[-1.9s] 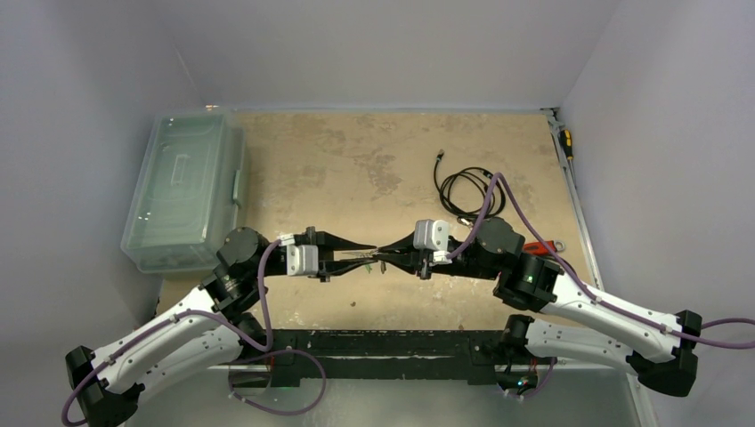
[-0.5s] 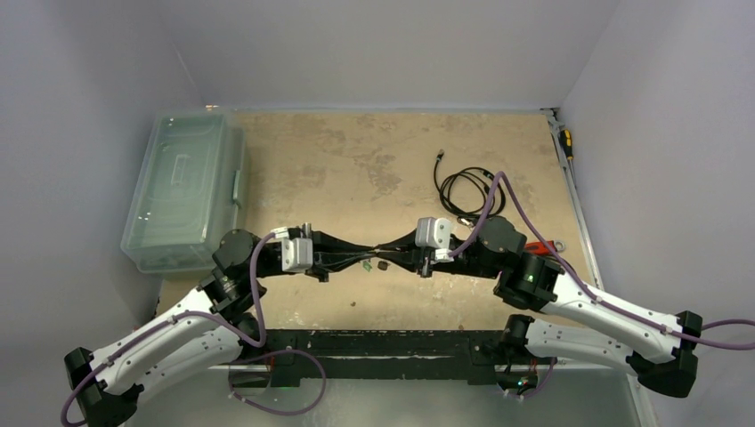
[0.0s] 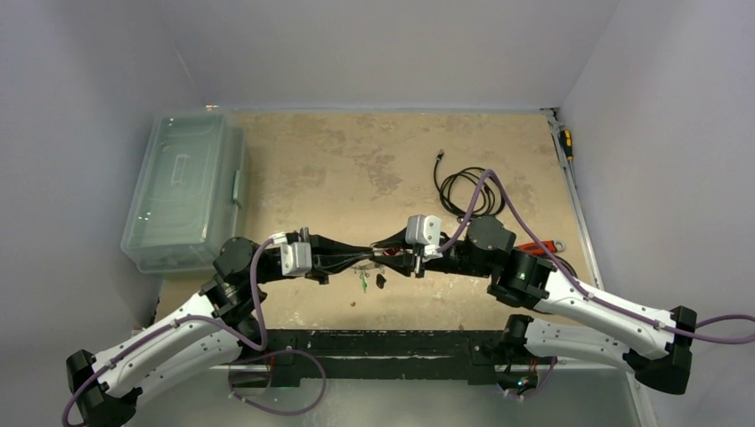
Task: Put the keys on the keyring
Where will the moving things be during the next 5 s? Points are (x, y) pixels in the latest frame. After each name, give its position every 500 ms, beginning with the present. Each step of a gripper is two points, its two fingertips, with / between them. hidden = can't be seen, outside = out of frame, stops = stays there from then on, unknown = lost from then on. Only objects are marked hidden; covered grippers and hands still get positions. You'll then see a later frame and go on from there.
large metal keyring with tagged keys: (373, 261) (372, 261) (371, 252) (367, 248) (359, 240) stops
coiled black cable: (470, 191) (470, 191) (470, 191) (470, 191) (470, 191) (470, 191) (470, 191) (470, 191) (474, 188) (488, 176) (490, 176)
robot's left gripper: (373, 248)/(373, 250) (372, 247)/(372, 249) (370, 242)/(370, 244) (366, 237)/(367, 239) (358, 227)/(359, 229) stops
robot's right gripper: (368, 257)/(370, 247) (371, 260)/(373, 246) (376, 270)/(382, 235) (400, 244)/(419, 213) (411, 219)/(440, 207) (439, 229)/(467, 235) (436, 232)/(463, 239) (441, 212)/(461, 219) (442, 197)/(460, 204) (464, 176)/(481, 183) (477, 213)/(490, 216)

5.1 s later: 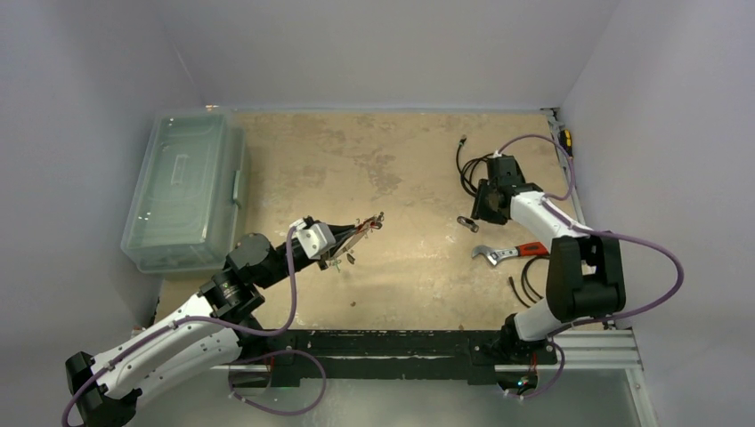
key with black tag: (466, 222) (466, 222) (463, 220) (460, 219) (456, 221) (447, 239) stops
robot's right gripper: (475, 216)/(488, 219) (470, 220)/(480, 221) (469, 223)/(476, 224) (473, 224)/(473, 224) (452, 212)/(452, 212) (435, 220)/(441, 220) (441, 231)/(460, 233) (442, 233)/(454, 238) (446, 234)/(455, 240) (447, 229)/(458, 236) (440, 225)/(449, 230)

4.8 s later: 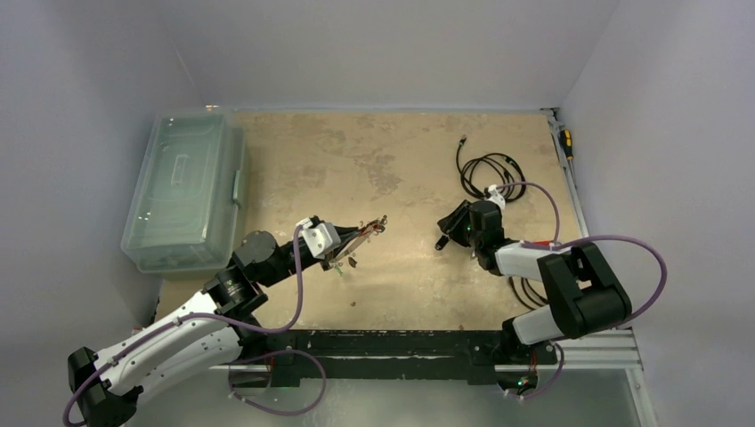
key with black tag: (442, 241) (441, 242) (440, 241) (438, 238) (438, 238) (438, 238) (437, 237) (439, 224) (430, 221) (408, 233) (392, 245)
robot's right gripper: (439, 222)/(448, 228) (444, 232)/(453, 237) (447, 236)/(449, 237) (445, 237)/(447, 238) (444, 240)/(447, 242) (444, 242)/(447, 244) (441, 240)/(442, 241) (447, 239)/(447, 239) (434, 213)/(434, 213) (413, 223)/(413, 223) (399, 237)/(399, 237)

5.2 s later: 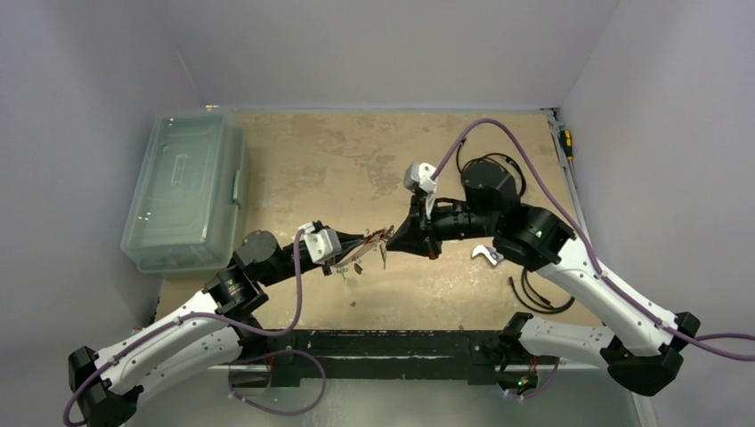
key with black tag: (385, 251) (377, 245) (374, 243) (371, 243) (370, 244) (370, 245) (370, 245) (369, 243) (372, 246) (373, 247) (373, 252)
robot's right gripper: (387, 244)/(387, 244) (379, 230)/(379, 230) (376, 235)/(376, 235) (373, 232)/(373, 232) (368, 231)/(368, 231) (369, 231)/(369, 231) (371, 229)/(371, 229) (373, 227)/(373, 227) (373, 229)/(374, 228) (375, 228)/(381, 217) (382, 239)/(386, 218)

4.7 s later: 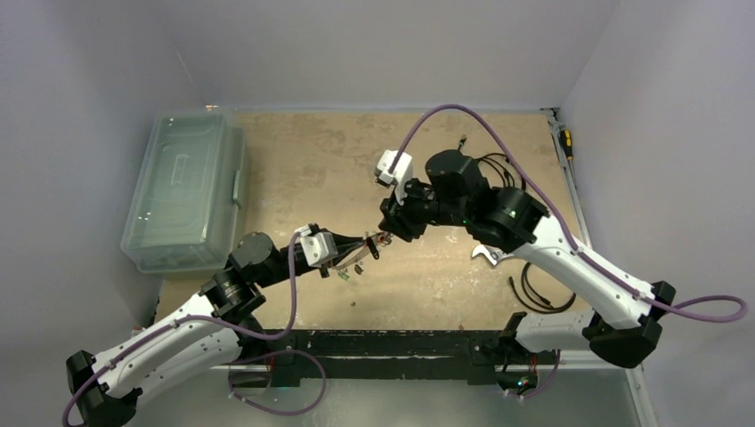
large metal keyring with tagged keys: (363, 251) (368, 257) (372, 262) (372, 263) (375, 266) (373, 261) (374, 254) stops
key with black tag: (372, 247) (374, 257) (376, 263) (377, 265) (374, 267) (374, 259) (371, 253) (376, 252) (375, 251) (373, 250) (370, 247)
robot's left gripper: (364, 239)/(365, 241) (366, 247)/(367, 249) (369, 253)/(369, 255) (370, 253)/(370, 255) (370, 254)/(370, 256) (363, 237)/(368, 256) (361, 225)/(364, 235) (371, 234)/(372, 241) (372, 233)/(373, 237) stops
robot's right gripper: (380, 224)/(386, 212) (375, 244)/(376, 220) (368, 244)/(366, 227) (370, 253)/(367, 239) (369, 250)/(369, 250) (371, 241)/(371, 241) (373, 235)/(373, 235) (370, 230)/(370, 230) stops

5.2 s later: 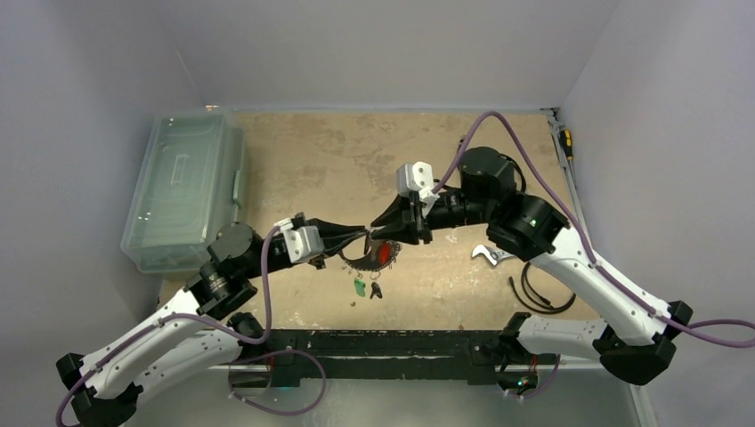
robot's right gripper: (372, 235)/(371, 225) (375, 230)/(375, 211) (366, 230)/(366, 217) (365, 228)/(365, 228) (365, 224)/(365, 224) (368, 226)/(368, 226) (371, 227)/(371, 227) (370, 228)/(370, 228) (368, 232)/(368, 232) (368, 234)/(367, 216) (364, 227)/(364, 210)

